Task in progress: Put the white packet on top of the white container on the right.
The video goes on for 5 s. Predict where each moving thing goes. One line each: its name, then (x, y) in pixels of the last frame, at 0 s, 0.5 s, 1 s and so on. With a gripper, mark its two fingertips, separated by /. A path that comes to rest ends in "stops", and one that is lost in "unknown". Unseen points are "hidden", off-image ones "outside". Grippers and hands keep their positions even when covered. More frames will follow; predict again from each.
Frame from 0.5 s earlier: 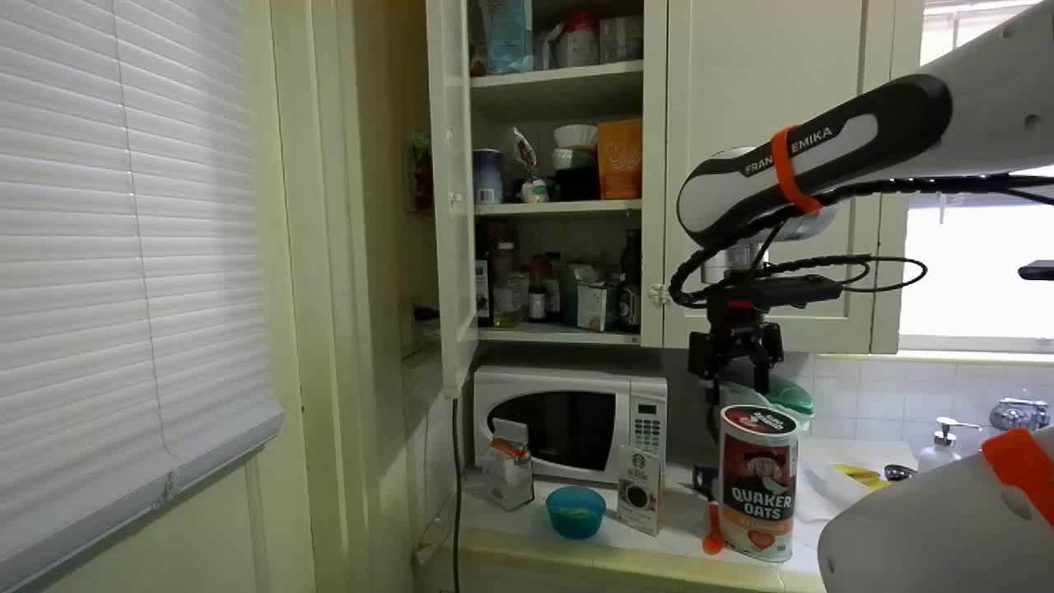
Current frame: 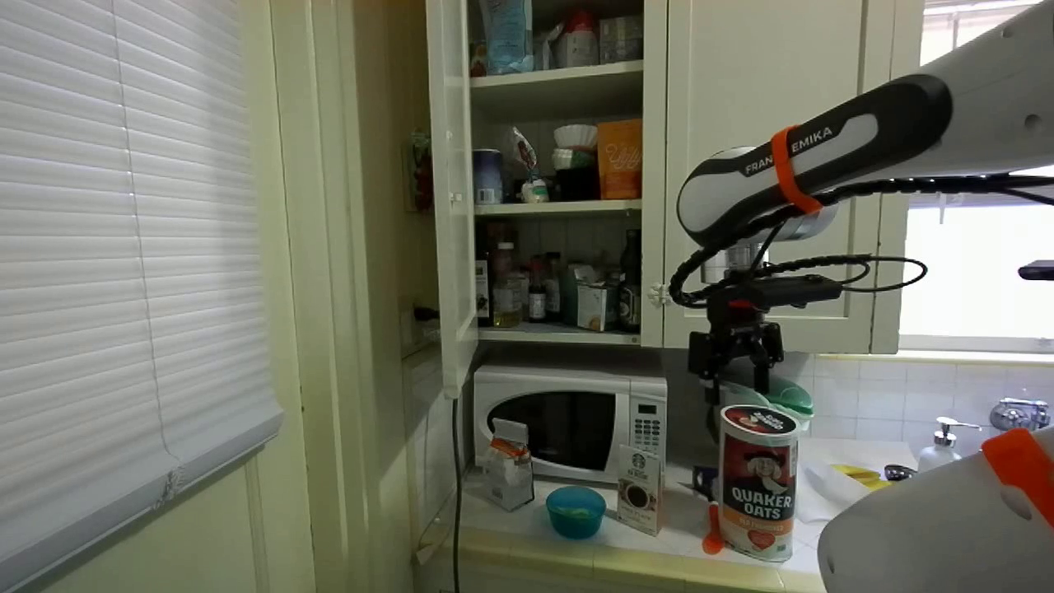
white Starbucks coffee packet: (639, 491) (639, 491) (639, 491) (639, 491) (639, 491) (639, 491) (639, 491) (639, 491) (639, 488) (644, 478) (657, 427)
gripper: (762, 394)/(717, 405) (736, 389)/(699, 403) (687, 393)/(662, 412) (677, 414)/(656, 435) (674, 414)/(652, 434) (659, 425)/(639, 445) (651, 440)/(636, 456) (645, 446)/(635, 458) (641, 455)/(640, 455) (644, 448)/(644, 448) (660, 393)/(660, 393)

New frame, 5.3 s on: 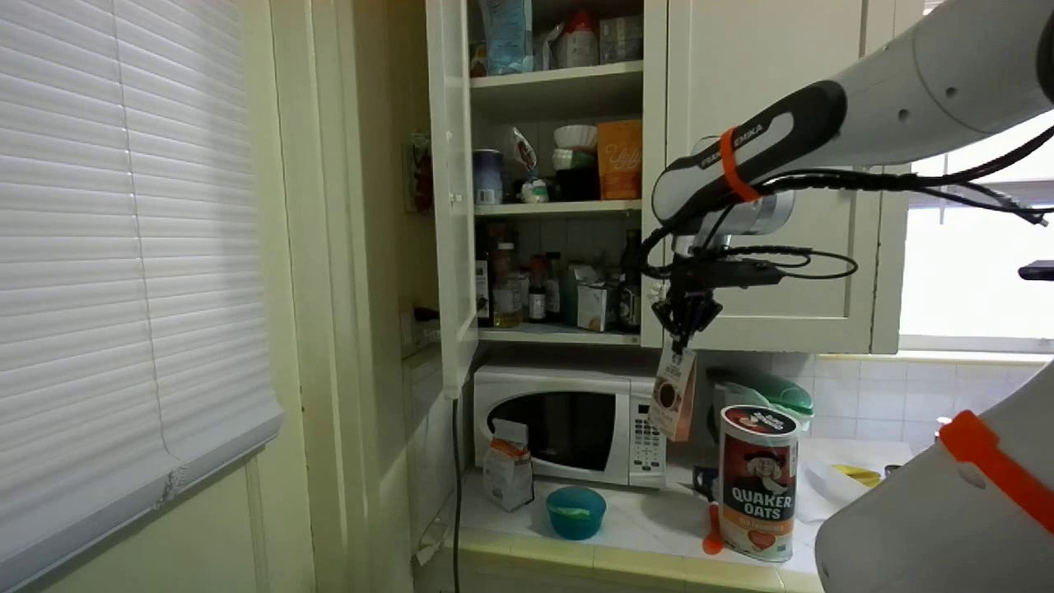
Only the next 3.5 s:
white Starbucks coffee packet: (672, 390) (707, 363) (738, 356) (759, 374) (766, 383) stops
gripper: (679, 355)/(679, 355) (726, 304)/(725, 304) (752, 321)/(752, 321) (770, 332)/(769, 332) (783, 336)/(757, 337) (790, 306)/(738, 308) (761, 302)/(712, 306) (741, 322)/(696, 327)

